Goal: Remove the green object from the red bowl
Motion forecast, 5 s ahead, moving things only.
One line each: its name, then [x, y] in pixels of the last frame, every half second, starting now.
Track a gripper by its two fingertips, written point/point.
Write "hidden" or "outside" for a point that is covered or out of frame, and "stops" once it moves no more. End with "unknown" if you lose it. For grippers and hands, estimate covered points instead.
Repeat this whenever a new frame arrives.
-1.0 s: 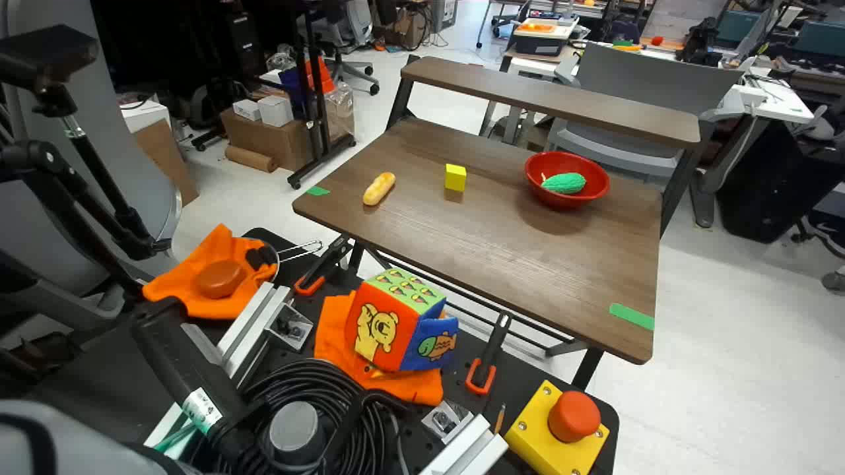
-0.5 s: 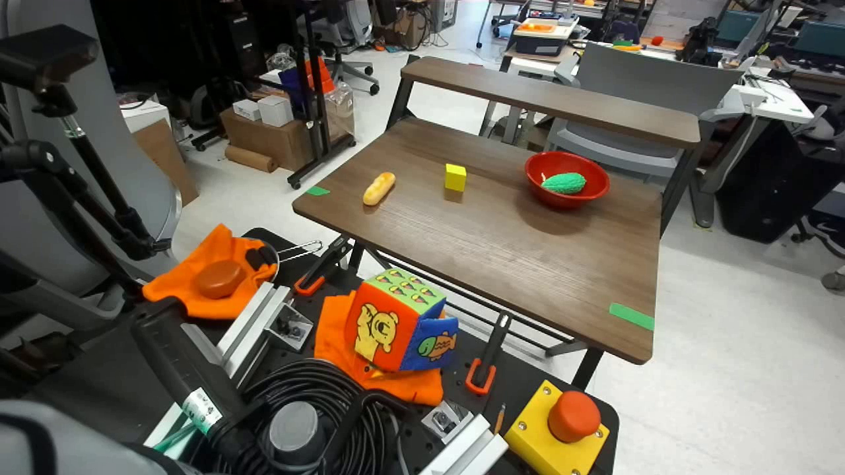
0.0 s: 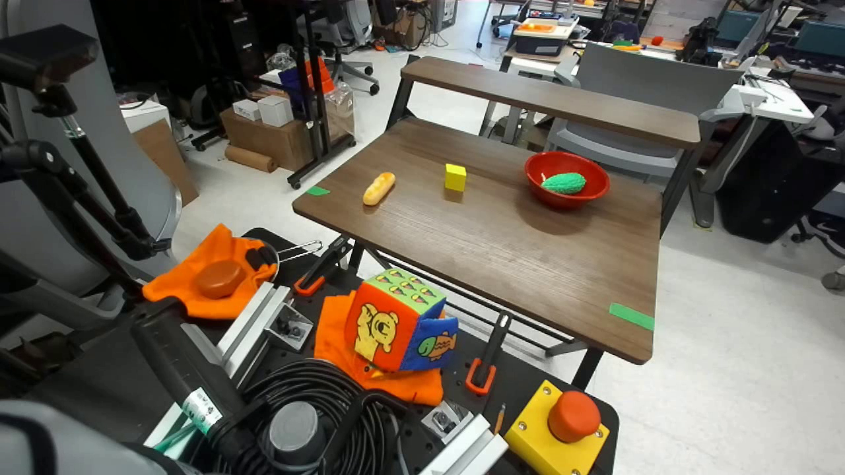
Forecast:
green bumpy toy gourd: [564, 183] [564, 183] [564, 183] [564, 183] [564, 183] [564, 183] [564, 183] [563, 182] [560, 177] [554, 173] [542, 162]
gripper: [389, 20]/[341, 20] [398, 18]/[350, 16] [489, 24]/[445, 14] [551, 71]/[516, 49] [571, 119]/[542, 97] [583, 153]/[556, 133] [578, 172]/[552, 152] [572, 179]/[547, 160] [567, 188]/[542, 171] [561, 192]/[545, 182] [557, 180]/[542, 173]

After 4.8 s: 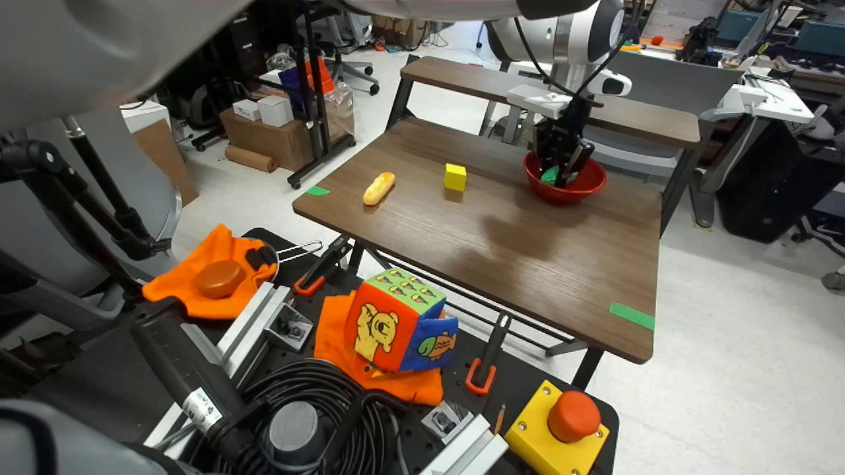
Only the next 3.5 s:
green bumpy toy gourd: [552, 174] [527, 142] [502, 111] [492, 146] [482, 181] [498, 217] [511, 238] [512, 241]
gripper: [559, 189]/[545, 181] [553, 146]/[536, 140] [511, 123]/[491, 120] [477, 164]/[456, 162] [492, 195]/[472, 188] [517, 231]/[494, 227] [523, 239]/[486, 237] [526, 190]/[476, 183]

